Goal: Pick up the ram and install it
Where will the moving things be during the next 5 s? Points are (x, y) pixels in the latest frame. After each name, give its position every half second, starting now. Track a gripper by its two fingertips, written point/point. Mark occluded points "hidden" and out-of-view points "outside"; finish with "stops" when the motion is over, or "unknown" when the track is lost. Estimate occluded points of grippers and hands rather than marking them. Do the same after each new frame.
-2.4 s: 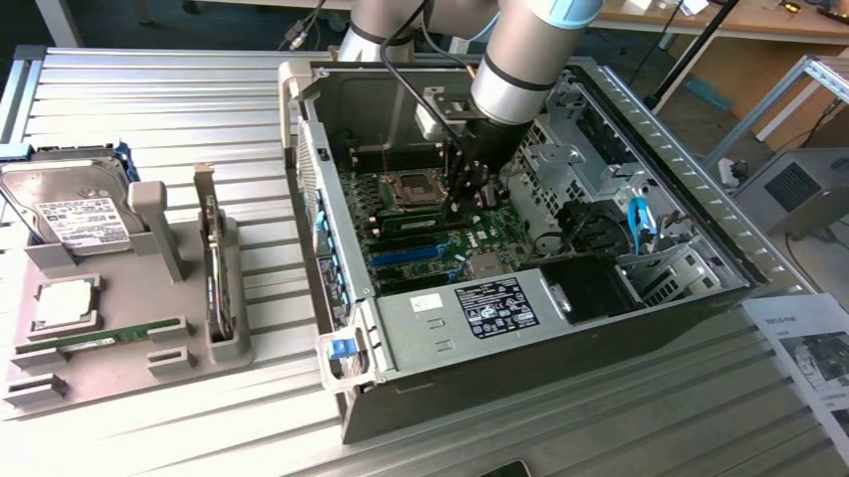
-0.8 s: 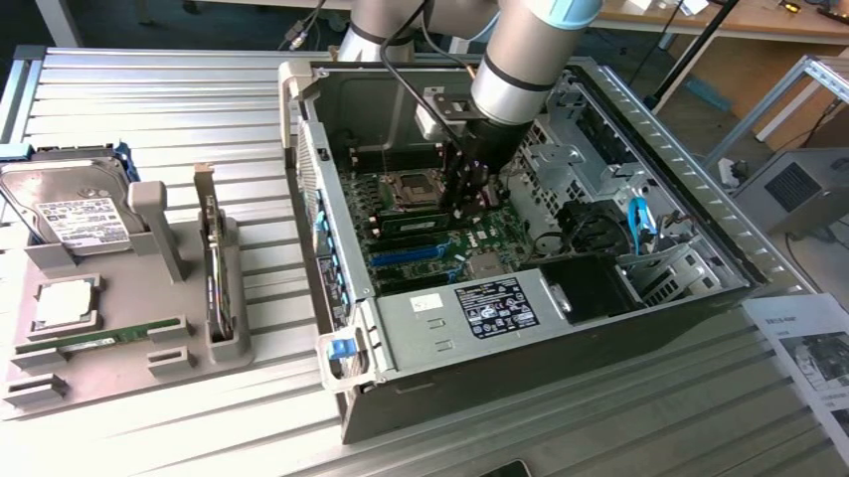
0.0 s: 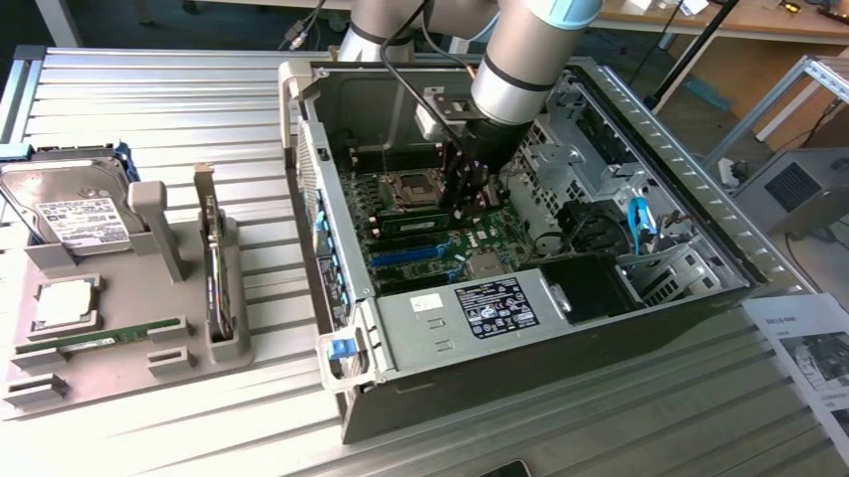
gripper: (449, 206)/(456, 222) (450, 204)/(457, 220) (451, 201)/(458, 217) (452, 197)/(460, 213) (454, 193)/(461, 209) (455, 190)/(463, 206) (456, 186)/(464, 202) (457, 182)/(465, 198) (458, 178)/(466, 193) stops

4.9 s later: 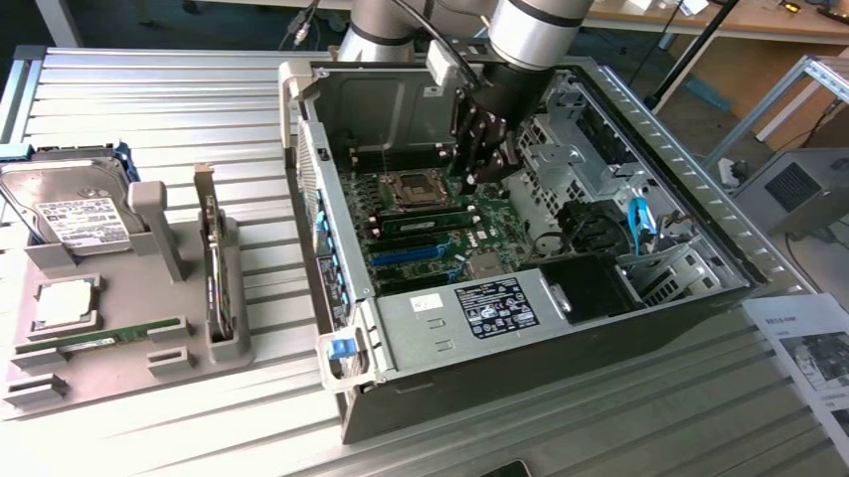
gripper: (459, 174)/(467, 190) (459, 174)/(467, 190) (461, 170)/(469, 186) (462, 164)/(471, 180) (464, 158)/(473, 174) (466, 153)/(475, 169) (467, 149)/(476, 165) (467, 149)/(476, 165) (467, 149)/(476, 165) (468, 151)/(475, 163) (471, 157)/(471, 157)

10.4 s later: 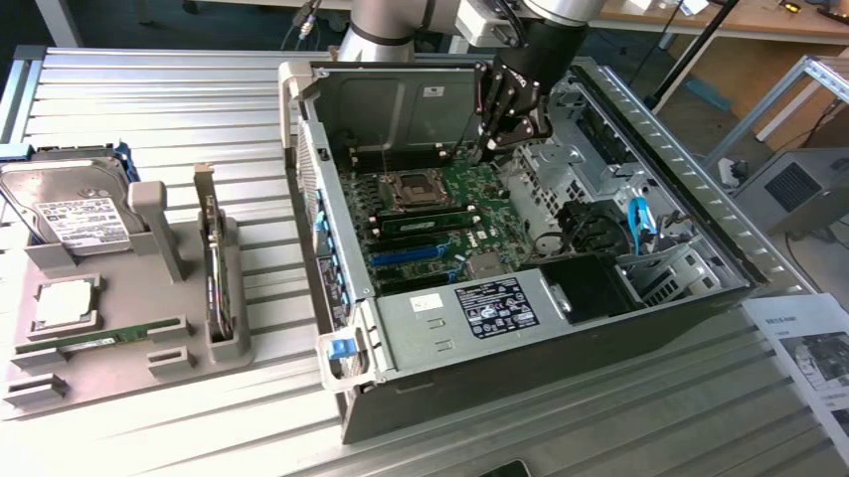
gripper: (484, 156)/(484, 156) (483, 158)/(483, 159) (480, 164)/(481, 165) (478, 172)/(478, 172) (479, 175)/(479, 175) (484, 174)/(484, 175) (489, 174)/(489, 174) (486, 181)/(487, 181) (480, 197)/(481, 197) (477, 200)/(477, 201) (476, 203)/(476, 203)

